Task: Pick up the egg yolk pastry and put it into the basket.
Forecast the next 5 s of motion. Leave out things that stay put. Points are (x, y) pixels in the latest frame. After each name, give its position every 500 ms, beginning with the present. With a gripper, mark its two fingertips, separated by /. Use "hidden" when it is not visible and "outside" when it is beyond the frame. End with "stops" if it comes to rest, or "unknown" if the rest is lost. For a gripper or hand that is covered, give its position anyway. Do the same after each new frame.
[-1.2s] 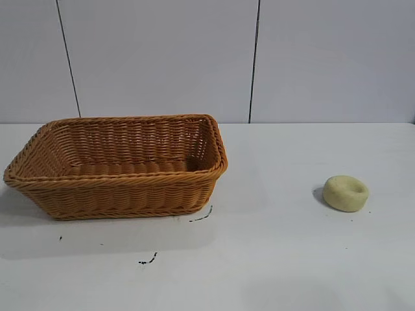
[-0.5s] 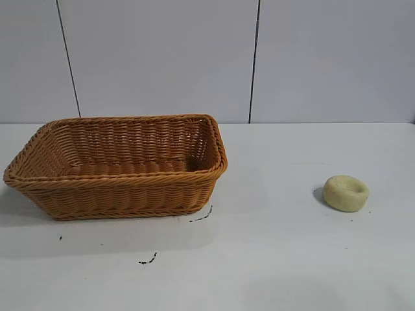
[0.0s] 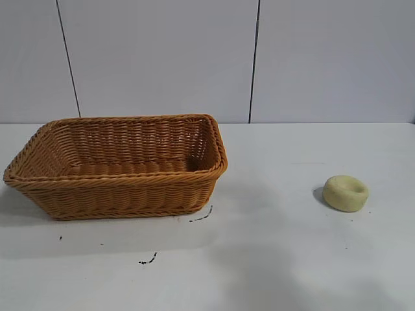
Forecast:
pale yellow egg yolk pastry: (346, 193) (346, 193) (346, 193) (346, 193) (346, 193) (348, 186) (357, 152) (351, 105) (248, 73) (146, 116) (128, 158)
black robot gripper: outside (379, 132)/(414, 132) (349, 166)/(398, 165) (323, 195)/(383, 194) (321, 197)/(377, 198) (332, 193)/(370, 192) (348, 160)/(377, 152) (344, 113)/(371, 103) (242, 81)/(266, 69) (140, 124)/(162, 113) (105, 156)/(153, 141)

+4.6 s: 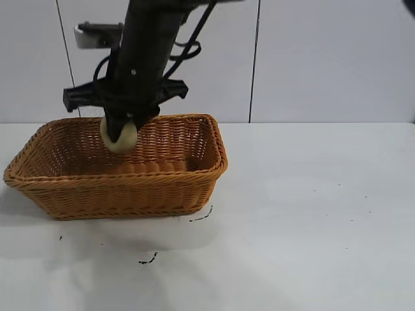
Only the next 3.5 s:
pale yellow egg yolk pastry: (119, 134) (132, 167) stops
black robot gripper: (114, 143)/(135, 132) (105, 158)/(161, 142) (162, 92)/(215, 89) (294, 89)/(347, 87) (318, 91)/(375, 93) (410, 88)/(413, 90) outside outside

